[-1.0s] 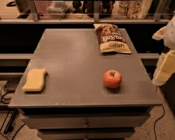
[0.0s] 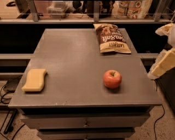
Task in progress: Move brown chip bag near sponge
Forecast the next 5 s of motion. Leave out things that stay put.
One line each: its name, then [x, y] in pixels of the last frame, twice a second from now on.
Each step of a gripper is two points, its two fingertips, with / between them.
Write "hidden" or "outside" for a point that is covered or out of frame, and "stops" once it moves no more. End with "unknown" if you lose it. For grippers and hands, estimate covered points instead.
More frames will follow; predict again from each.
brown chip bag: [112, 39] [112, 39] [112, 39] [112, 39] [112, 39] [112, 39] [112, 39] [112, 38] [112, 36] [110, 35] [108, 38]
robot gripper: [150, 77]/[156, 32] [144, 65]/[158, 26] [138, 60]/[156, 24] [131, 59]/[149, 27] [118, 54]/[138, 30] [107, 51]/[128, 33] [101, 48]/[122, 35] [102, 47]/[120, 35] [104, 45]/[116, 36] [107, 40]/[110, 37] [105, 39]/[108, 36]

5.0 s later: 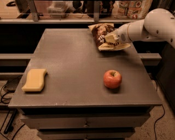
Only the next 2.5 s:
brown chip bag: [108, 38] [96, 43] [79, 51] [65, 59] [56, 66] [57, 71]
yellow sponge: [35, 80] [35, 80] [35, 80] [34, 81] [31, 84] [30, 85]
robot gripper: [105, 39]/[108, 36] [93, 42]/[95, 39] [75, 48]/[77, 45] [59, 56]/[62, 53] [48, 63]/[51, 59] [41, 74]/[53, 53]

